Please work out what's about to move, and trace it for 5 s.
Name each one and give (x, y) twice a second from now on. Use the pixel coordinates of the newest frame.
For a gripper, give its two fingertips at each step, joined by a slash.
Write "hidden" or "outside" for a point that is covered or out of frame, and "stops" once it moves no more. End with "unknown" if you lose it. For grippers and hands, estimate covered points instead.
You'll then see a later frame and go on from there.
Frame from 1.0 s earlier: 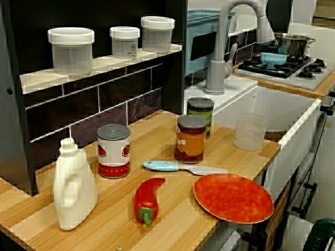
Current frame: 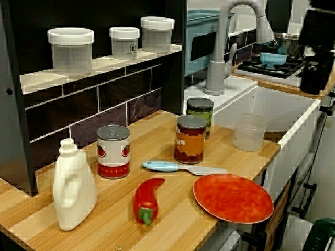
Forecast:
clear plastic jar without lid: (250, 132) (250, 132) (250, 132) (250, 132) (250, 132) (250, 132) (250, 132) (248, 133) (246, 133) (246, 108) (242, 83)
robot gripper: (309, 94)/(320, 89) (293, 97)/(304, 93) (276, 99)/(289, 96) (259, 102)/(273, 99) (256, 109)/(269, 106) (255, 116)/(268, 113) (251, 122)/(264, 118) (250, 124)/(260, 121) (251, 124)/(256, 123) (250, 98)/(256, 96) (246, 71)/(252, 70)

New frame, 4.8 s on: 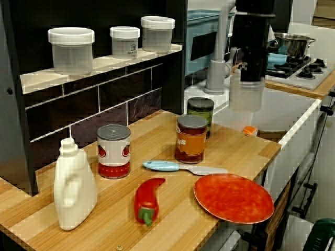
clear plastic jar without lid: (247, 93) (236, 69) (226, 45) (201, 43) (176, 41) (158, 39) (139, 37) (129, 37) (124, 40) (118, 42) (118, 44)
robot gripper: (250, 82)/(255, 80) (240, 56)/(247, 54) (230, 30)/(238, 29) (205, 27)/(214, 28) (181, 24)/(190, 28) (163, 24)/(173, 29) (146, 23)/(156, 31) (136, 24)/(145, 32) (130, 26)/(139, 34) (124, 28)/(133, 35) (124, 31)/(132, 37)

